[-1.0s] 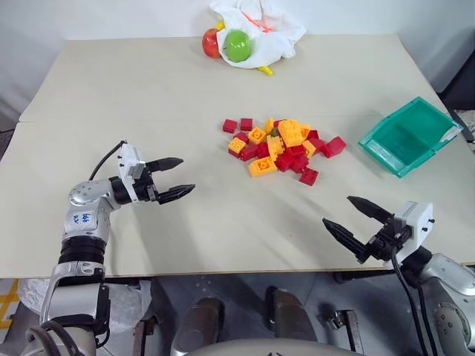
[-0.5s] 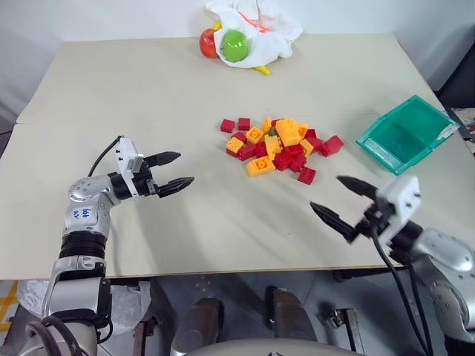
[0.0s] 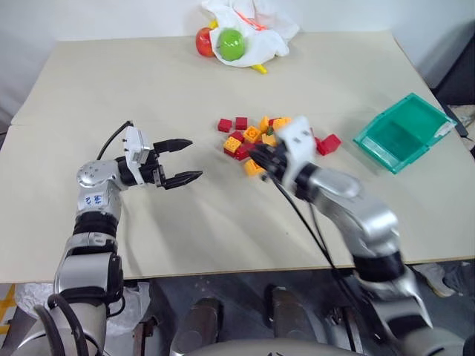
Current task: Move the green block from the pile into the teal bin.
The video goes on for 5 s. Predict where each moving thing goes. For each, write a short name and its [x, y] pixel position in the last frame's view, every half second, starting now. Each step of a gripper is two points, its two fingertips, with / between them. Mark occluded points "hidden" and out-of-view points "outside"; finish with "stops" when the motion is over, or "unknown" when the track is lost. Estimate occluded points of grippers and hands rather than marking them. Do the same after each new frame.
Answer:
green block: [270, 131] hidden [269, 129] [272, 129] [280, 130] [278, 130] [272, 128] [262, 129] [278, 123] [330, 105] [415, 109]
long yellow block: [284, 129] [280, 121] [282, 102] [291, 91] [297, 95] [295, 95] [289, 95] hidden hidden [292, 93] [289, 93]
small yellow block: hidden [295, 143] hidden hidden [322, 163] [319, 162] [314, 161] [307, 159] [309, 159] [318, 160] [316, 159]
small yellow block: [252, 134] hidden [250, 128] [252, 128] [259, 129] [257, 129] [252, 128] [242, 130] [239, 132] [246, 131] hidden
small red block: [274, 123] hidden hidden [269, 120] [277, 121] [275, 120] [269, 119] [259, 119] [257, 119] [266, 119] [264, 117]
left gripper: [192, 142]/[203, 173] [199, 135]/[207, 167] [201, 135]/[209, 167] [203, 136]/[211, 168] [198, 138]/[207, 170] [199, 140]/[207, 172] [201, 143]/[209, 176] [197, 145]/[206, 178] [209, 145]/[219, 178] [243, 142]/[251, 179] [272, 129]/[281, 163]
right gripper: [256, 145]/[247, 151] [260, 127]/[244, 140] [286, 128]/[272, 145] [324, 144]/[307, 161] [387, 156]/[360, 181] [354, 140]/[329, 162] [280, 117]/[263, 129] [266, 120]/[254, 132] [281, 116]/[273, 126] [334, 99]/[324, 111] [414, 102]/[403, 114]

